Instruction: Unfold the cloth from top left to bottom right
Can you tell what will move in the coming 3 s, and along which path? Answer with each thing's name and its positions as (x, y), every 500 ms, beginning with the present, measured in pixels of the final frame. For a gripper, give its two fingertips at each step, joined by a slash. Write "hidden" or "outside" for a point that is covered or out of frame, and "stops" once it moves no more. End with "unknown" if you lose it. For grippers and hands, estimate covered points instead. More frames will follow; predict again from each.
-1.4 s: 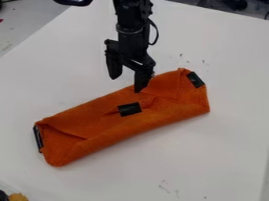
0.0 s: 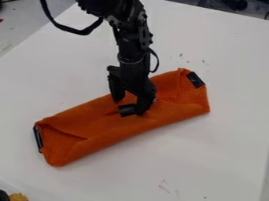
orange cloth with black tape: (122, 117) (121, 116) (121, 116) (120, 116) (119, 123) (120, 128) (121, 131)
black robot gripper: (117, 102)/(140, 115) (124, 104)/(141, 114) (131, 106)/(142, 113) (138, 109)/(143, 111) (145, 137)/(149, 140) (154, 157)/(161, 160) (159, 159)/(179, 166)

